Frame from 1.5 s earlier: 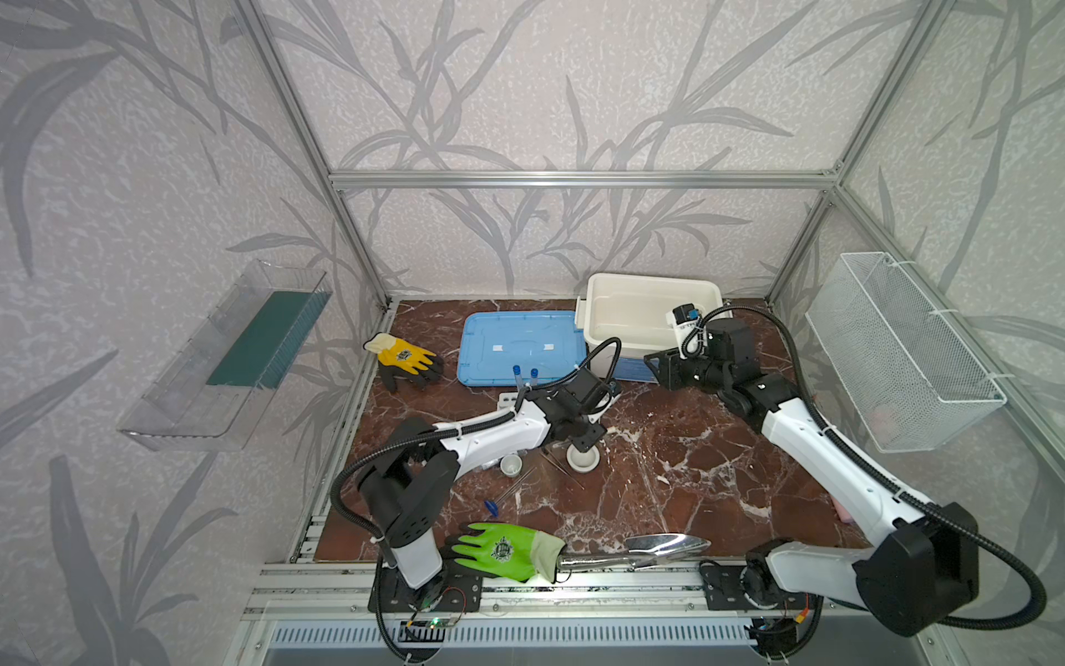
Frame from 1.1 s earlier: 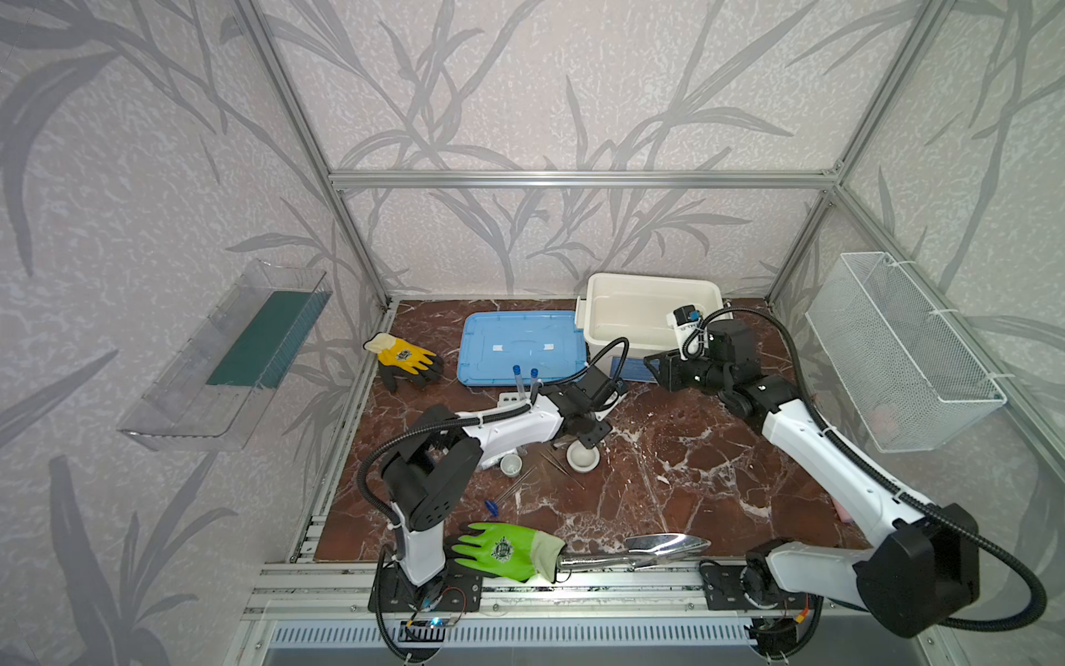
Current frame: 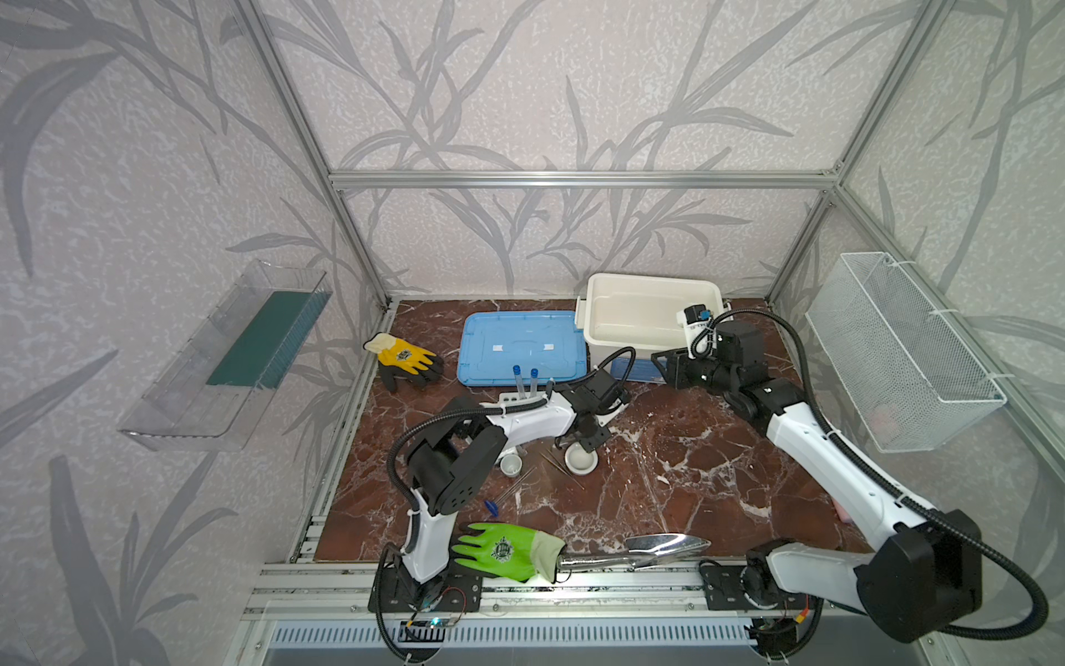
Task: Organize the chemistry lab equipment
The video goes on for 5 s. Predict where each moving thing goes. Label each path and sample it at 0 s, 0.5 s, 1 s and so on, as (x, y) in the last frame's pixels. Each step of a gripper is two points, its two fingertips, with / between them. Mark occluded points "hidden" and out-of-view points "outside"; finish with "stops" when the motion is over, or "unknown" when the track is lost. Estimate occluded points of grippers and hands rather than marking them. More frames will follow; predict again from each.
clear test tube with white cap: (601, 435) (601, 434) (602, 433) (601, 425) (596, 406) (592, 387) (589, 383) (587, 383) (587, 383) (584, 380) (568, 376)
robot's left gripper: (587, 426)/(597, 439) (589, 428)/(596, 439) (594, 429)/(598, 436) (599, 424)/(602, 429) (598, 408)/(602, 412) (586, 383)/(591, 387) (587, 384)/(591, 387) (588, 386)/(592, 389) (589, 387)/(593, 391) (580, 381)/(599, 397) (498, 357)/(533, 373)
robot's right gripper: (652, 357)/(665, 355) (656, 357)/(669, 355) (659, 355)/(671, 354) (661, 356)/(673, 355) (658, 358)/(671, 358) (630, 367)/(640, 365) (603, 368)/(612, 364) (594, 371)/(601, 367) (590, 369)/(593, 367) (584, 370)/(588, 368) (563, 362)/(567, 359)

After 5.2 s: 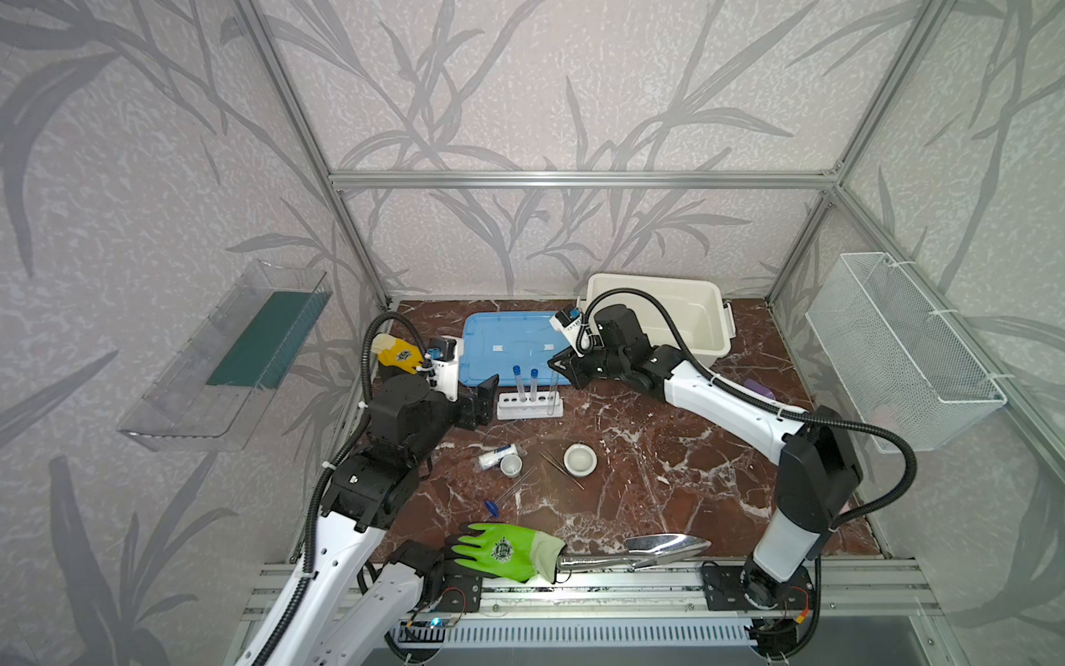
robot's left gripper: (458, 368)/(498, 378) (446, 383)/(486, 389) (446, 383)/(485, 388) (447, 383)/(485, 389) (447, 384)/(486, 389) (447, 384)/(485, 389) (448, 384)/(486, 389) (449, 384)/(487, 390) (450, 383)/(488, 390) (467, 385)/(501, 397) (498, 399)/(530, 418)
robot's right gripper: (548, 364)/(552, 360) (539, 356)/(543, 352) (537, 357)/(542, 353) (535, 361)/(539, 357) (532, 359)/(536, 355) (533, 366)/(537, 362) (532, 367)/(536, 363) (532, 369)/(541, 361) (540, 360)/(549, 351) (555, 353)/(565, 344) (580, 385)/(591, 374)

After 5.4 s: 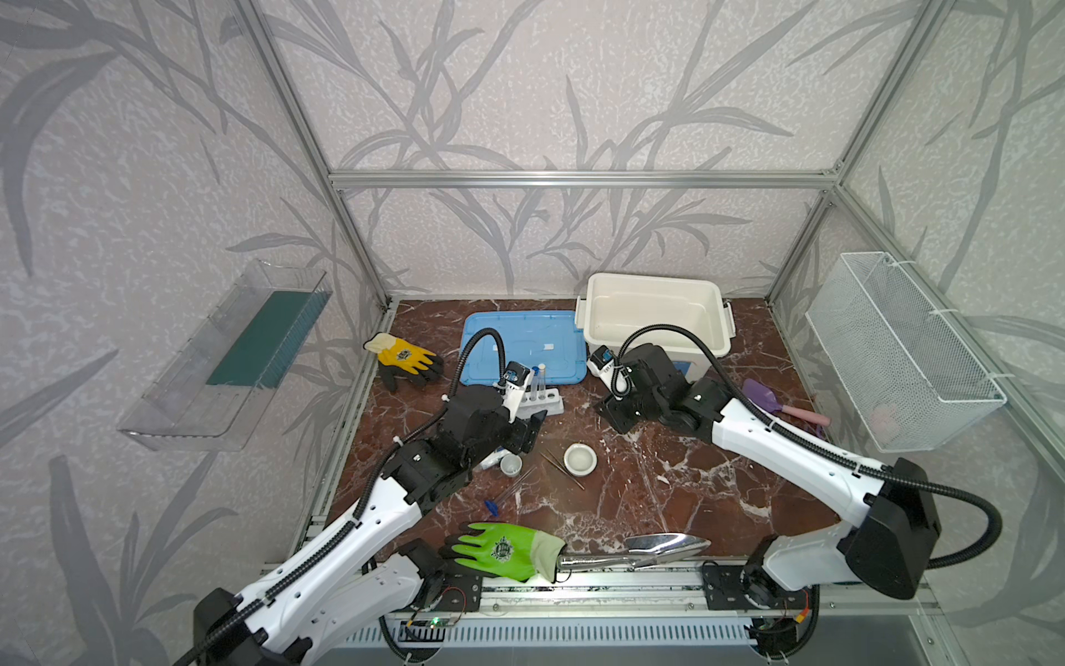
white porcelain dish: (581, 460) (581, 460) (581, 460) (581, 460) (581, 460) (582, 449) (585, 430) (588, 412) (605, 367) (620, 327) (618, 321)
robot's right gripper: (594, 410)/(607, 398) (593, 446)/(608, 435) (585, 455)/(601, 446) (583, 458)/(598, 451) (584, 456)/(594, 451) (585, 460)/(591, 456) (587, 458)/(591, 456) (592, 423)/(596, 420) (616, 367)/(621, 364) (629, 311)/(634, 310) (620, 311)/(624, 310)

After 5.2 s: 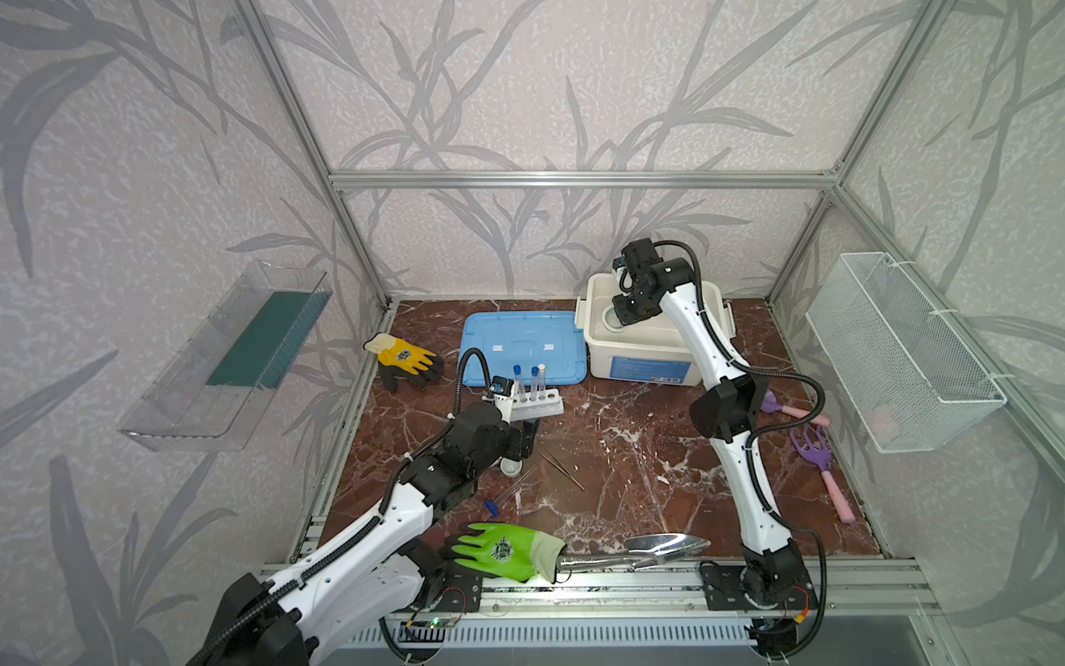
robot's left gripper: (507, 413)/(537, 421) (508, 412)/(538, 420) (511, 409)/(541, 417) (513, 408)/(542, 416) (513, 408)/(542, 416) (508, 406)/(539, 414) (501, 407)/(533, 415) (498, 409)/(529, 418) (474, 409)/(509, 422) stops
robot's right gripper: (622, 317)/(626, 316) (616, 332)/(619, 331) (612, 338)/(616, 336) (612, 338)/(616, 337) (612, 342)/(616, 341) (611, 342)/(618, 339) (612, 337)/(625, 332) (619, 306)/(635, 300) (617, 308)/(635, 298) (595, 419)/(607, 404) (578, 472)/(585, 461)

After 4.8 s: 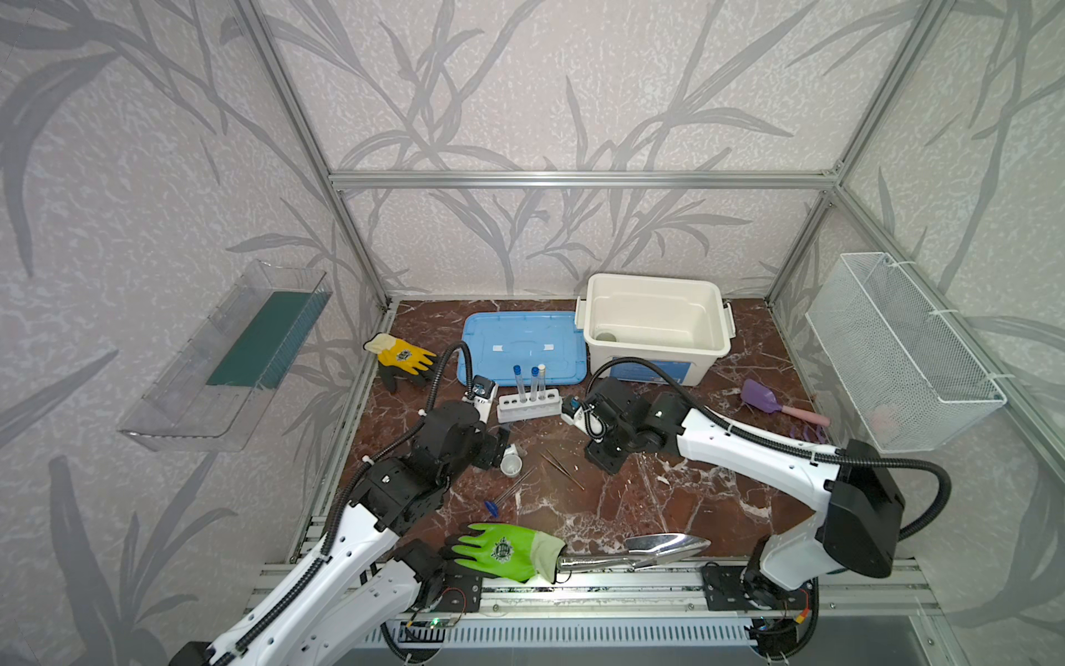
metal tweezers: (564, 471) (564, 471) (564, 471) (564, 471) (564, 470) (576, 453) (604, 378) (634, 309) (640, 292) (637, 306) (637, 319)
robot's left gripper: (472, 413)/(507, 427) (474, 411)/(509, 425) (474, 412)/(509, 425) (474, 412)/(509, 425) (475, 412)/(509, 426) (478, 410)/(513, 424) (508, 388)/(540, 403) (539, 349)/(570, 367) (544, 344)/(575, 361) (540, 342)/(572, 359) (536, 339)/(567, 355)
robot's right gripper: (587, 460)/(595, 447) (573, 485)/(580, 475) (573, 489)/(578, 483) (577, 484)/(578, 483) (581, 483)/(582, 482) (590, 465)/(591, 464) (616, 398)/(617, 397) (641, 324)/(642, 324) (639, 310)/(640, 309) (636, 330)/(637, 330) (637, 339)/(638, 339)

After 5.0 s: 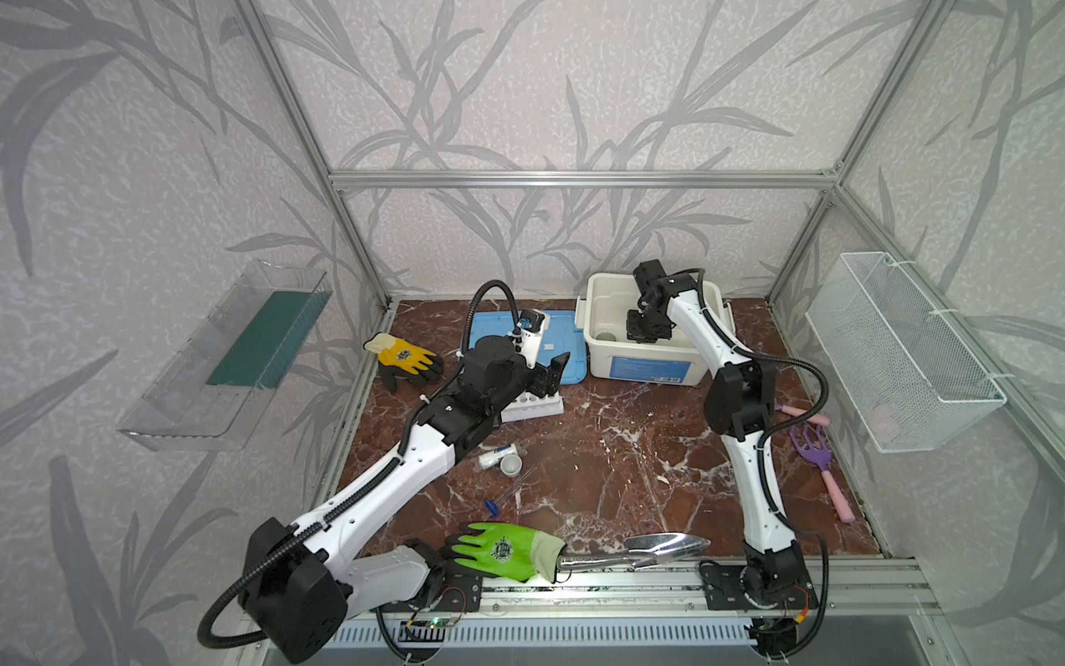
robot's left gripper: (535, 339)/(567, 355) (534, 342)/(566, 357) (535, 343)/(567, 358) (535, 343)/(567, 358) (528, 342)/(561, 357) (509, 385)/(540, 402) (515, 444)/(538, 468) (521, 459)/(543, 481) (503, 474)/(529, 488) (501, 485)/(523, 496) (498, 490)/(518, 501)
robot's right gripper: (637, 340)/(638, 340) (633, 347)/(634, 348) (630, 350)/(631, 351) (627, 351)/(634, 352) (628, 334)/(643, 336) (633, 304)/(651, 302) (639, 321)/(658, 318) (636, 331)/(654, 329) (630, 334)/(647, 332) stops

